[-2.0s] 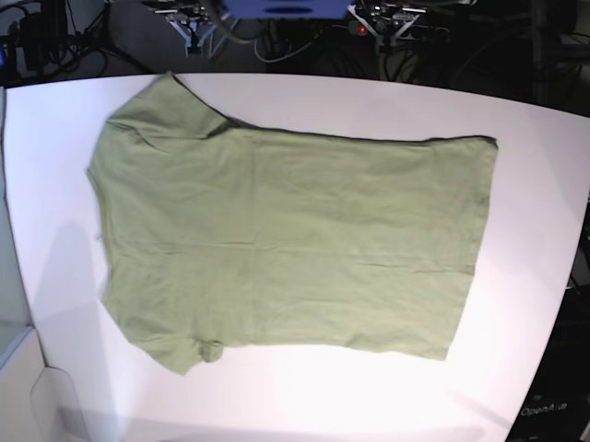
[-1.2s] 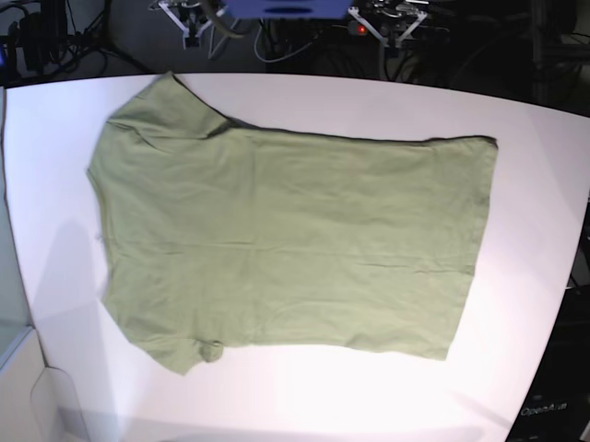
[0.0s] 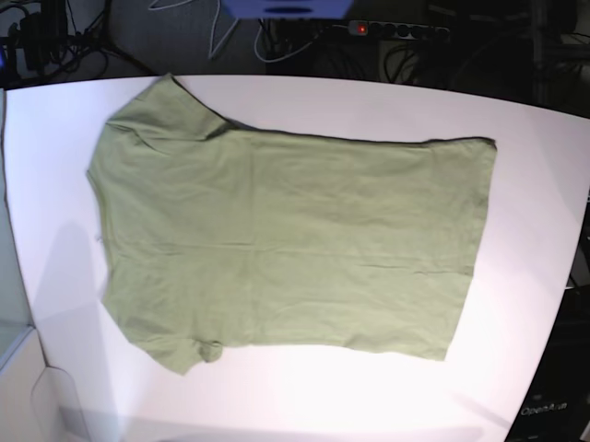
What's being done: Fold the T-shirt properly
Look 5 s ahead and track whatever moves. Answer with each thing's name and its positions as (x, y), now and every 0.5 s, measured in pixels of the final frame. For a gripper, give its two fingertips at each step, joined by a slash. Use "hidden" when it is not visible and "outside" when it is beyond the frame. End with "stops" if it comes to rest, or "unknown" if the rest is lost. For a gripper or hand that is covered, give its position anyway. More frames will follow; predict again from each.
robot's left gripper: outside outside (459, 30)/(458, 30) (499, 112)/(498, 112) (531, 135)/(530, 135) (548, 141)/(547, 141) (550, 142)/(549, 142) (557, 147)/(556, 147) (557, 147)/(556, 147) (557, 147)/(534, 146) (524, 154)/(500, 151)
robot's right gripper: outside outside (146, 2)/(144, 2) (137, 66)/(136, 67) (177, 99)/(133, 105) (144, 127)/(109, 118) (146, 109)/(116, 97) (149, 117)/(121, 102) (156, 113)/(151, 111) stops

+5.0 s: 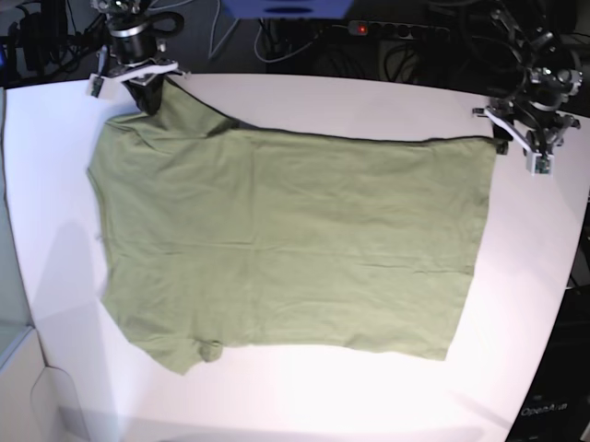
robot's left gripper: (524, 154)/(500, 151) (510, 151)/(488, 150) (494, 159)/(471, 156) (491, 158)/(468, 156) (526, 146)/(504, 147) (525, 153)/(503, 154) (521, 152)/(499, 153) (507, 158)/(485, 157) (499, 161)/(477, 159) (494, 160)/(472, 159) (484, 160)/(481, 160)
robot's right gripper: (153, 112)/(152, 112) (151, 112)/(150, 112) (150, 112)/(149, 112) (153, 117)/(152, 117) (154, 118)/(153, 118) (152, 118)/(151, 118) (151, 124)/(150, 124) stops

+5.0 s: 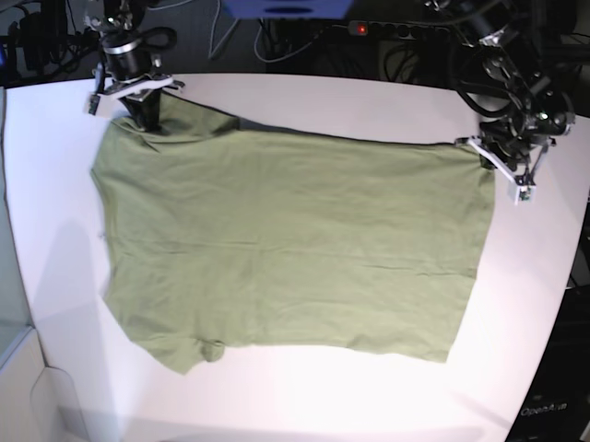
green T-shirt: (283, 236) (284, 237) (285, 249) (285, 263) (286, 274) (286, 281) (284, 284) stops
robot's left gripper: (484, 160)/(481, 160) (484, 163)/(481, 163) (483, 174)/(481, 173) (488, 201)/(486, 201) (494, 247)/(491, 247) (500, 264)/(498, 264) (482, 270)/(480, 270) (482, 278)/(480, 278) (484, 277)/(478, 277) (500, 275)/(485, 276) (505, 261)/(490, 262)
robot's right gripper: (151, 125)/(150, 124) (143, 143)/(142, 143) (138, 181)/(137, 181) (141, 230)/(140, 230) (142, 259)/(140, 259) (137, 285)/(136, 285) (136, 283)/(135, 283) (147, 288)/(145, 288) (160, 280)/(135, 275) (174, 279)/(146, 281) (163, 267)/(140, 270)

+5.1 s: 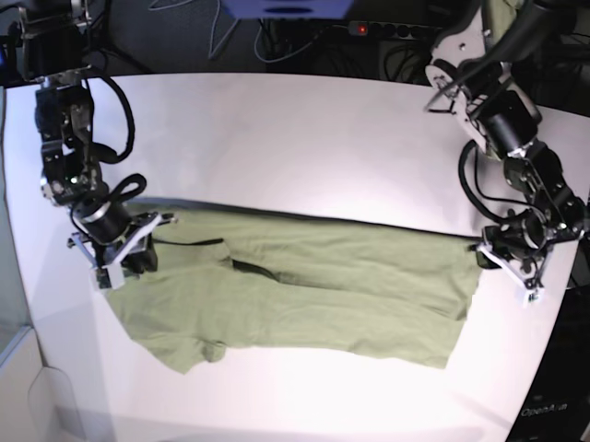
green T-shirt: (283, 285) (283, 285) (282, 283) (278, 275) (271, 261) (271, 261) (271, 261) (272, 258) (276, 239) (277, 211) (278, 188)
robot's left gripper: (496, 261)/(481, 262) (463, 279)/(461, 279) (450, 260)/(449, 260) (465, 215)/(463, 215) (477, 158)/(475, 158) (500, 264)/(498, 263) (455, 272)/(453, 271) (458, 243)/(456, 243) (454, 198)/(452, 198) (450, 162)/(448, 161) (462, 128)/(460, 127)
robot's right gripper: (156, 271)/(145, 272) (141, 253)/(140, 253) (137, 236)/(136, 236) (133, 212)/(133, 212) (131, 185)/(131, 185) (131, 187)/(130, 187) (131, 188)/(130, 188) (125, 188)/(124, 188) (117, 184)/(116, 184) (113, 157)/(113, 157) (112, 137)/(112, 137)

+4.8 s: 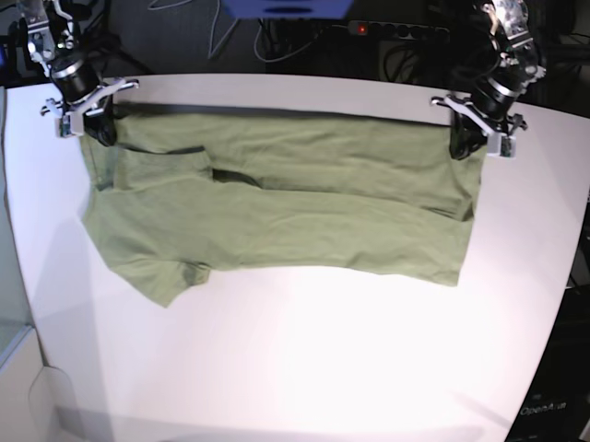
green T-shirt: (276, 194) (280, 183) (280, 184) (288, 179) (293, 176) (289, 175) stops
robot's left gripper: (452, 142)/(450, 141) (466, 126)/(465, 126) (470, 138)/(468, 137) (484, 132)/(482, 132) (489, 133)/(487, 133) (498, 139)/(497, 138) (531, 167)/(529, 167) (555, 176)/(553, 176) (562, 181)/(560, 180) (562, 175)/(560, 174) (563, 191)/(561, 191)
robot's right gripper: (113, 140)/(112, 140) (112, 137)/(112, 137) (113, 137)/(112, 137) (113, 137)/(112, 137) (115, 140)/(114, 140) (100, 144)/(100, 144) (93, 173)/(92, 173) (126, 286)/(108, 292) (179, 289)/(156, 299) (190, 290)/(167, 295) (191, 284)/(190, 284)

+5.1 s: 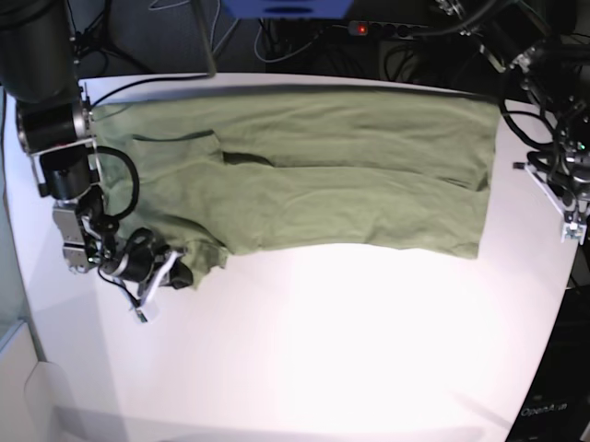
green T-shirt: (285, 175) (283, 174) (282, 174) (282, 174) (282, 174) (282, 174) (285, 177) (290, 181) (293, 173) (297, 162) (299, 156)
robot's left gripper: (562, 193)/(560, 193) (539, 196)/(537, 196) (528, 254)/(508, 253) (490, 252)/(470, 253) (482, 246)/(462, 249) (475, 250)/(463, 252) (472, 248)/(471, 249) (492, 255)/(490, 256) (497, 248)/(495, 248) (489, 223)/(487, 223) (498, 219)/(496, 219)
robot's right gripper: (190, 284)/(189, 284) (168, 295)/(167, 295) (171, 290)/(170, 291) (170, 290)/(169, 291) (170, 290)/(169, 291) (170, 290)/(169, 291) (170, 290)/(169, 291) (168, 287)/(167, 288) (154, 261)/(153, 262) (143, 230)/(142, 231) (147, 199)/(146, 200)

